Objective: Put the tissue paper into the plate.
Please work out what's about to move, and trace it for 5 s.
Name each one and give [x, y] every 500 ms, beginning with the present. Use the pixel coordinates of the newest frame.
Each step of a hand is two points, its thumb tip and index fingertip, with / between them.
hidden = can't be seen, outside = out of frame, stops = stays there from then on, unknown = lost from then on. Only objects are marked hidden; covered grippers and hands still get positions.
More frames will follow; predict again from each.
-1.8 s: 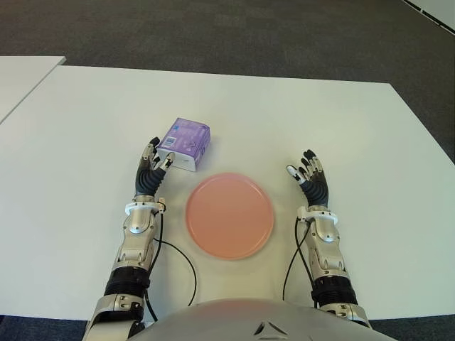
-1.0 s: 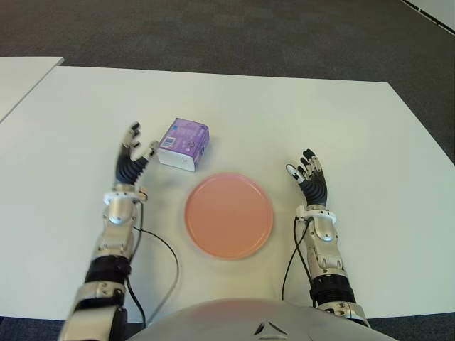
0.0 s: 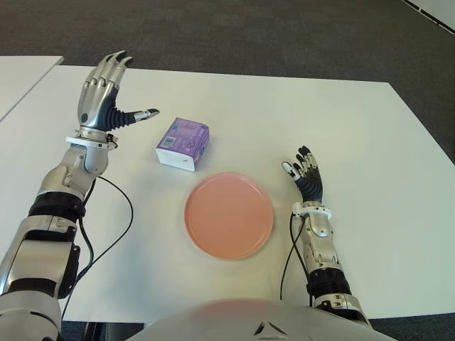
left robot hand: [158, 112]/[131, 59] [182, 130]/[176, 81] [187, 143]/[189, 97] [193, 156]/[202, 113] [195, 164]/[211, 125] [189, 157]/[206, 118] [180, 152]/[197, 115] [174, 152]/[191, 116] [173, 154]/[190, 118] [171, 156]/[188, 120] [174, 159]/[191, 123]

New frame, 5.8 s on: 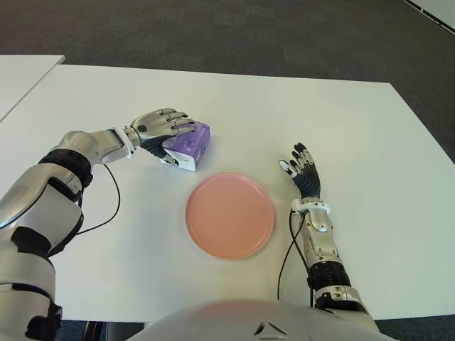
left robot hand: [178, 164]/[195, 129] [176, 163]/[194, 129] [175, 162]/[194, 129] [174, 161]/[193, 129] [175, 161]/[194, 129] [178, 162]/[195, 129] [182, 164]/[197, 130] [186, 167]/[197, 132] stops

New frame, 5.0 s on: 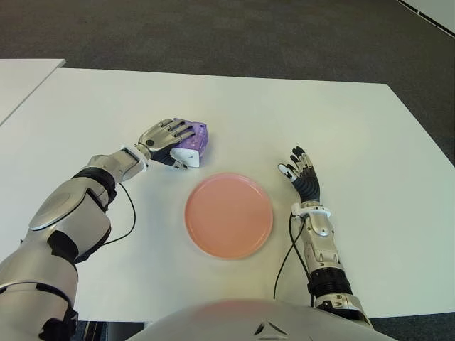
purple tissue pack: [186, 143] [186, 144] [185, 145] [187, 146] [191, 146] [193, 144] [198, 135] [208, 121] [221, 125] [231, 172] [224, 186]
left robot hand: [186, 168]/[195, 133] [186, 167]/[195, 134] [188, 166]/[194, 136] [192, 167]/[194, 137] [198, 167]/[197, 138] [201, 164]/[197, 134] [207, 155]/[201, 121] [217, 143]/[211, 105] [226, 152]/[223, 111] [232, 197]/[240, 158] [223, 209]/[239, 174]

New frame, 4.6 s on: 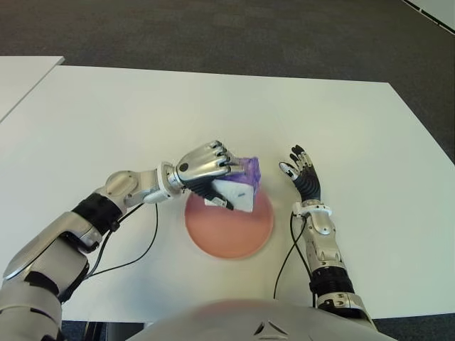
purple tissue pack: [233, 183] [222, 186] [222, 188] [221, 190] [222, 192] [226, 197] [231, 200] stops
left robot hand: [232, 208]/[244, 169] [221, 210]/[237, 175] [220, 213]/[238, 181] [220, 215]/[238, 186] [221, 218]/[239, 189] [224, 222]/[244, 191] [225, 225]/[251, 188] [226, 222]/[253, 185] [218, 194]/[243, 158] [200, 136]/[219, 103] [171, 82]/[159, 58]

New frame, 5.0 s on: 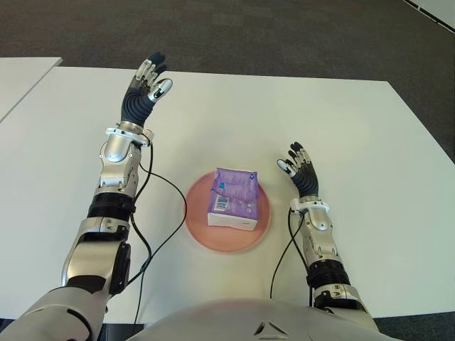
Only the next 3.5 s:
left robot hand: [171, 82]/[159, 58] [168, 112]/[149, 97] [176, 124]/[159, 112] [176, 131]/[159, 120] [182, 147]/[167, 137] [183, 156]/[169, 144] [180, 157]/[167, 145] [177, 158]/[164, 146]

